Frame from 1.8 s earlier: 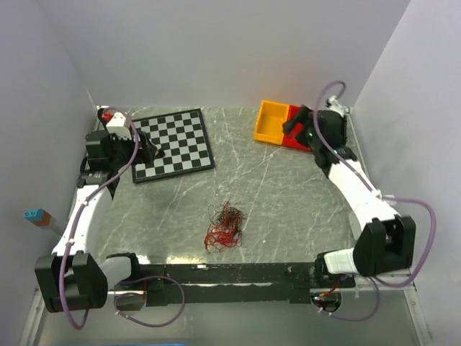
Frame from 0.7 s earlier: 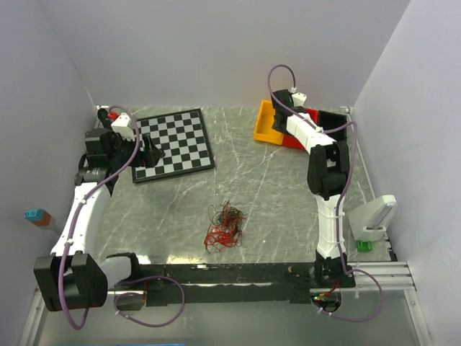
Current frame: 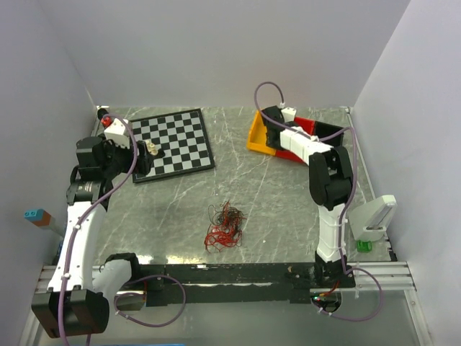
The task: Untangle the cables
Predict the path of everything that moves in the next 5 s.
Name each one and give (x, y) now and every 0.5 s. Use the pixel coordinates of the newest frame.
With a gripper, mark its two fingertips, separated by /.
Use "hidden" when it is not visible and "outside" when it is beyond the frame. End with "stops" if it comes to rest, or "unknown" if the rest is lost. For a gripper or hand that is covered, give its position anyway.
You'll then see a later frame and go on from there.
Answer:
yellow, red and black bin tray: (295, 139) (279, 163) (263, 180) (264, 187) (264, 189) (264, 189) (264, 189) (259, 189) stops
knotted red cable: (224, 231) (224, 231) (224, 231) (225, 237) (225, 239) (225, 239) (225, 240) (225, 241) (226, 238) (226, 228) (225, 213)
coiled red cable: (221, 237) (221, 237) (221, 237) (221, 245) (221, 247) (221, 247) (222, 249) (222, 251) (222, 254) (221, 251) (222, 234)
tangle of thin dark cables: (227, 221) (227, 221) (227, 221) (227, 229) stops
robot's left gripper: (129, 152)/(153, 157) (131, 168)/(155, 175) (140, 171)/(162, 181) (154, 178)/(174, 192) (171, 182)/(188, 199) (182, 173)/(200, 187) (206, 173)/(222, 188) (201, 173)/(215, 184) (193, 159)/(210, 175) (206, 196)/(209, 217) (212, 201)/(214, 220)
robot's right gripper: (275, 146)/(280, 148) (259, 175)/(265, 176) (243, 195)/(249, 196) (238, 199)/(258, 202) (236, 205)/(255, 208) (227, 221)/(236, 221) (233, 224)/(233, 224) (233, 224)/(233, 224) (231, 221)/(231, 221) (226, 202)/(226, 202) (224, 183)/(224, 183)

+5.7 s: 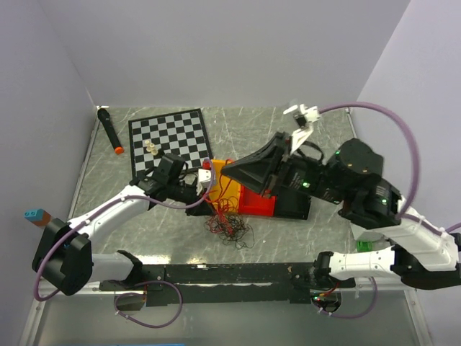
knotted red cable: (223, 195) (240, 182) (279, 173) (274, 167) (284, 165) (287, 164) (290, 161) (286, 167) (296, 158) (292, 157) (364, 131)
coiled red cable: (223, 212) (217, 216) (270, 217) (259, 227) (275, 226) (269, 225) (272, 222) (268, 235) stops
robot's left gripper: (215, 211)/(215, 214) (205, 216)/(205, 216) (191, 202)/(198, 222) (213, 207)/(216, 229) (239, 198)/(242, 217) (260, 218)/(257, 234) (245, 232)/(245, 232) (216, 224)/(216, 224) (212, 218)/(212, 222) (210, 216)/(210, 217) (213, 187)/(217, 211)
robot's right gripper: (222, 168)/(222, 168) (265, 147)/(265, 147) (291, 131)/(291, 131) (287, 122)/(287, 122) (297, 118)/(297, 118) (302, 117)/(302, 117) (321, 116)/(321, 116) (326, 122)/(326, 122) (342, 113)/(342, 113) (350, 112)/(350, 112) (389, 91)/(389, 91)

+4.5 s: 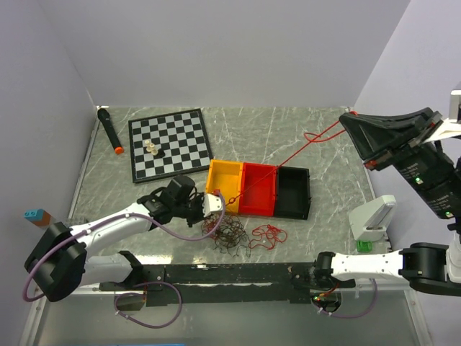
knotted red cable: (292, 157) (372, 129) (341, 140) (322, 141) (305, 142) (293, 146) (294, 161) (295, 176) (297, 190) (296, 194) (295, 195)
robot's left gripper: (210, 216)/(210, 218) (214, 187)/(217, 212) (210, 198)/(213, 221) (205, 194)/(210, 218) (201, 189)/(208, 212) (199, 189)/(207, 212) stops
robot's right gripper: (347, 112)/(347, 112) (390, 91)/(390, 91) (356, 92)/(356, 92) (315, 87)/(315, 87) (290, 84)/(290, 84) (311, 97)/(311, 97) (332, 115)/(332, 115) (313, 134)/(313, 134) (301, 159)/(301, 159) (294, 170)/(294, 170) (283, 178)/(283, 178)

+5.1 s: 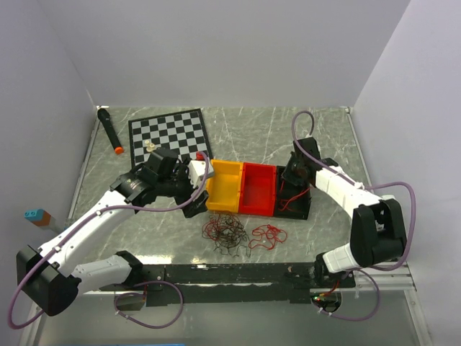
knotted red cable: (295, 195) (297, 195) (299, 198) (299, 197) (299, 196) (299, 188) (299, 172) (300, 154) (311, 134) (332, 114) (338, 106)
robot's right gripper: (282, 178)/(284, 179) (280, 157)/(294, 163) (293, 178)/(311, 187) (308, 172)/(324, 185) (313, 169)/(323, 178) (323, 169)/(323, 169) (310, 131)/(310, 131) (298, 114)/(298, 114) (346, 80)/(346, 80) (362, 67)/(362, 67) (412, 46)/(412, 46)

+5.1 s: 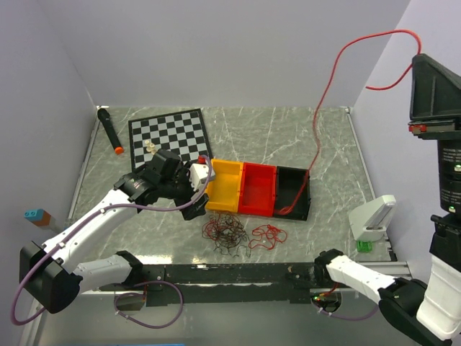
knotted red cable: (339, 105) (303, 119) (309, 104) (307, 120) (323, 131) (323, 139) (305, 140) (300, 152) (296, 166) (292, 181) (291, 188)
robot's right gripper: (409, 47)/(409, 47) (350, 55)/(350, 55) (336, 61)/(336, 61) (348, 74)/(348, 74) (376, 79)/(376, 79) (364, 83)/(364, 83) (339, 80)/(339, 80) (318, 108)/(318, 108) (312, 128)/(312, 128) (306, 159)/(306, 159) (309, 181)/(309, 181)

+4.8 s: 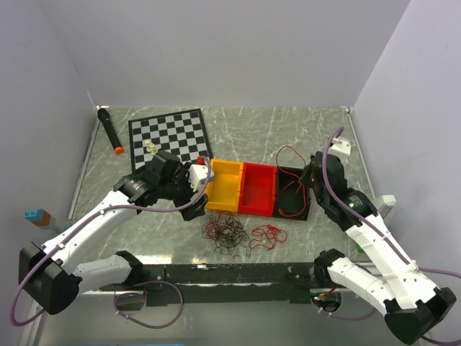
knotted red cable: (291, 182) (290, 196) (291, 201) (291, 202) (291, 201) (291, 199) (291, 195) (292, 190) stops
robot's right gripper: (306, 168)/(306, 168) (310, 190)/(310, 190) (301, 186)/(301, 186) (296, 186)/(296, 186) (287, 180)/(299, 186) (291, 168)/(304, 175) (267, 217)/(283, 220) (270, 229)/(282, 231) (278, 218)/(278, 218) (270, 233)/(288, 235) (268, 231)/(277, 232)

